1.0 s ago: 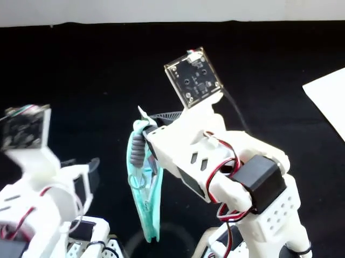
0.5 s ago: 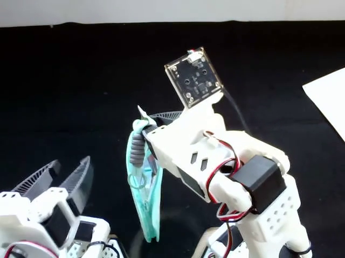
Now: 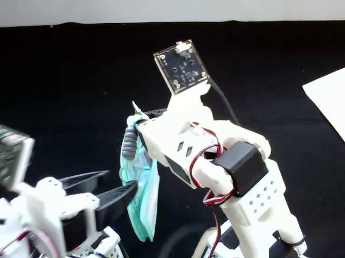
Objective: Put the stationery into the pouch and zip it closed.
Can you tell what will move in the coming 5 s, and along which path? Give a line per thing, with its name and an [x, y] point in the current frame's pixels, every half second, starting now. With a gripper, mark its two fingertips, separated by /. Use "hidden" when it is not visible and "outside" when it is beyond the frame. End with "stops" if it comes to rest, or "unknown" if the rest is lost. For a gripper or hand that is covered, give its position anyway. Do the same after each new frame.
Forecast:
clear pouch with mint-green trim: [140, 184] [137, 182] [138, 179] [138, 177] [140, 174] [146, 169] [151, 166] [193, 153] [199, 150] [180, 156] [164, 160]
left gripper: [109, 171]/[137, 182] [119, 173]/[142, 182] [122, 174]/[138, 182] [125, 174]/[134, 181] [126, 169]/[134, 175] [134, 160]/[142, 167] [136, 163]/[143, 170] [129, 173]/[134, 177] [115, 168]/[119, 171] [97, 154]/[102, 156] [77, 145]/[82, 146]
right gripper: [136, 121]/[139, 114] [132, 112]/[135, 105] [134, 109]/[137, 101] [137, 104]/[141, 97] [148, 97]/[151, 90] [170, 89]/[173, 81] [205, 75]/[209, 68] [247, 61]/[251, 55] [229, 72]/[233, 67] [171, 100]/[175, 95] [131, 123]/[135, 118]

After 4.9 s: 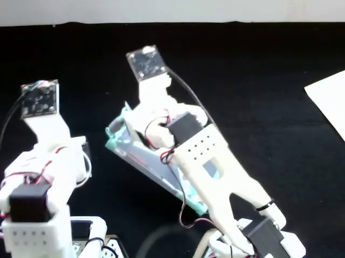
clear pouch with mint-green trim: [164, 160] [165, 160] [165, 160] [165, 160] [165, 160] [154, 160] stops
left gripper: [82, 143]/[87, 144] [56, 155]/[61, 155] [29, 167]/[34, 167] [64, 170]/[69, 171] [66, 178]/[71, 178] [73, 189]/[77, 188] [69, 191]/[73, 190] stops
right gripper: [125, 123]/[129, 118] [155, 127]/[159, 121] [184, 131]/[189, 124] [235, 161]/[239, 157] [222, 172]/[226, 169] [209, 176]/[213, 174] [213, 183]/[218, 180] [216, 187]/[220, 185] stops

